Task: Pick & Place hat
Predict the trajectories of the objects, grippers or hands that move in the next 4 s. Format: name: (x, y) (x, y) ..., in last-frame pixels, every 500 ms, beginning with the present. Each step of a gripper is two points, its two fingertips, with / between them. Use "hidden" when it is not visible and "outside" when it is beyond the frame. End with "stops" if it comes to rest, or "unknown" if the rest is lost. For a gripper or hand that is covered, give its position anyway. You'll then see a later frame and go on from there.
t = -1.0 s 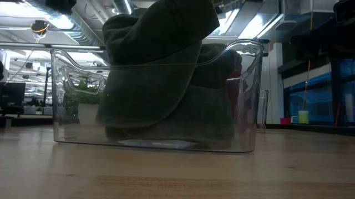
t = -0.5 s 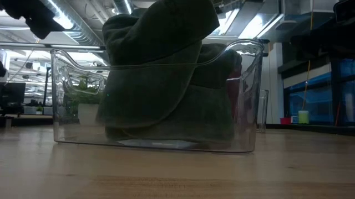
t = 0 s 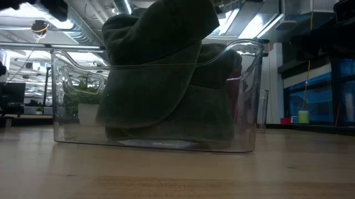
robot's left gripper: outside outside (95, 43)/(89, 36) (93, 53)/(84, 46) stops

